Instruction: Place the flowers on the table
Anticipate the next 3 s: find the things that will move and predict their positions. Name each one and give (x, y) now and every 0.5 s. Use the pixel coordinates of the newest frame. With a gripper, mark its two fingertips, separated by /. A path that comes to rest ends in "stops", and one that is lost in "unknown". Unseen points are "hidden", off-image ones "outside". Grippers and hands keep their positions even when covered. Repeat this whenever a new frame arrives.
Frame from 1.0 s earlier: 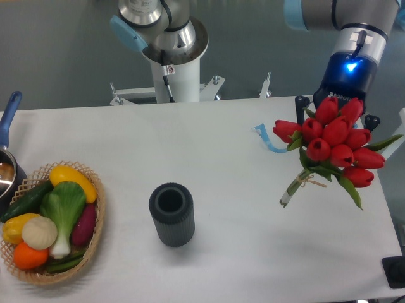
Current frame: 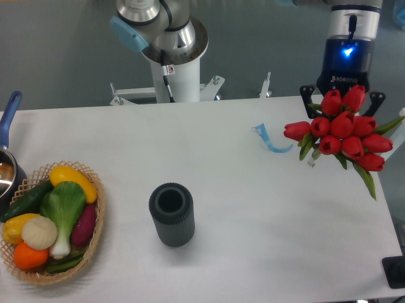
red tulip bouquet: (342, 135) (322, 163) (302, 191) (292, 212) (292, 221) (291, 225) (290, 227)
black two-finger gripper: (330, 136)/(349, 138) (313, 161)/(331, 164) (297, 186)/(312, 190) (288, 206)/(302, 211) (298, 202)/(318, 210) (316, 176)/(351, 192) (327, 162)/(370, 182)

